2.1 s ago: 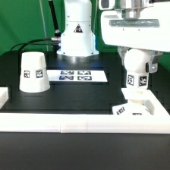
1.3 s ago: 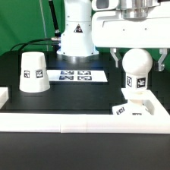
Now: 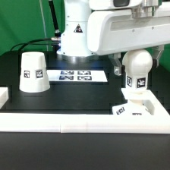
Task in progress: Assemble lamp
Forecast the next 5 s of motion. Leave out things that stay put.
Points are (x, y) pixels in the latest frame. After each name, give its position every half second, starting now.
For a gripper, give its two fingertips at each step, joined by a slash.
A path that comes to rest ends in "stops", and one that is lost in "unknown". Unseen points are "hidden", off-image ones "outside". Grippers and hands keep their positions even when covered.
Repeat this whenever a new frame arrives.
gripper: (123, 74)/(150, 68) (127, 76)/(145, 68) (130, 75)/(139, 69) (128, 75)/(140, 69) (125, 74)/(148, 70) (122, 72)/(150, 71) (122, 71)/(151, 72) (126, 70)/(152, 73) (130, 71)/(151, 76) (128, 70)/(154, 76) (124, 71)/(157, 74)

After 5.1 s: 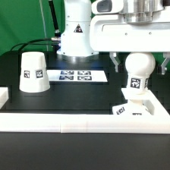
gripper: (124, 72)/(158, 74) (122, 73)/(156, 71) (125, 74)/(155, 69) (128, 75)/(151, 68) (131, 76)/(145, 68) (134, 74)/(145, 68) (132, 74)/(145, 68) (127, 73)/(150, 70) (123, 71)/(152, 71) (122, 70)/(151, 73) (124, 69)/(148, 74)

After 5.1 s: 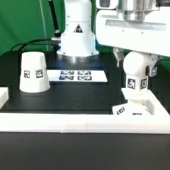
gripper: (125, 69)/(148, 75) (128, 68)/(146, 75) (124, 69)/(152, 75) (122, 70)/(155, 72) (125, 71)/(160, 69) (126, 73)/(155, 68) (126, 74)/(147, 67) (132, 74)/(145, 66) (136, 76)/(138, 67) (135, 76)/(138, 68) (129, 75)/(144, 69)

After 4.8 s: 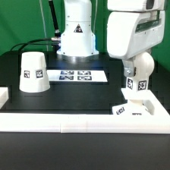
gripper: (132, 75)/(142, 68) (127, 74)/(147, 70) (124, 72)/(151, 71) (124, 70)/(152, 73) (127, 69)/(151, 74) (130, 68)/(152, 75) (127, 68)/(157, 74) (123, 70)/(158, 71) (124, 72)/(156, 69) (127, 74)/(152, 66) (130, 74)/(147, 66)

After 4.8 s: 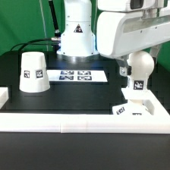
white lamp bulb: (139, 72) (138, 72) (137, 72) (136, 70) (132, 69) (128, 68) (126, 67) stops
white lamp base: (135, 107) (134, 107) (133, 107) (131, 106) (127, 104) (125, 103) (123, 102) stops
gripper: (129, 74)/(149, 66) (130, 74)/(145, 67) (129, 74)/(146, 67) (126, 71)/(148, 66) (121, 66)/(148, 61) (111, 53)/(139, 49) (111, 53)/(139, 50) (103, 51)/(130, 49) (80, 59)/(106, 58) (73, 61)/(99, 60) (66, 60)/(91, 59)

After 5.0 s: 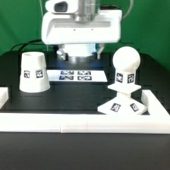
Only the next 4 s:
white conical lampshade: (34, 73) (34, 73) (34, 73) (34, 73) (34, 73) (33, 72) (37, 71) (54, 64) (68, 54)
gripper: (66, 60)/(91, 59) (45, 49)/(71, 47) (33, 49)/(58, 48) (31, 59)/(56, 57) (33, 64)/(54, 63) (43, 64)/(45, 64) (45, 64)/(47, 64) (64, 56)/(65, 56) (83, 43)/(85, 43)

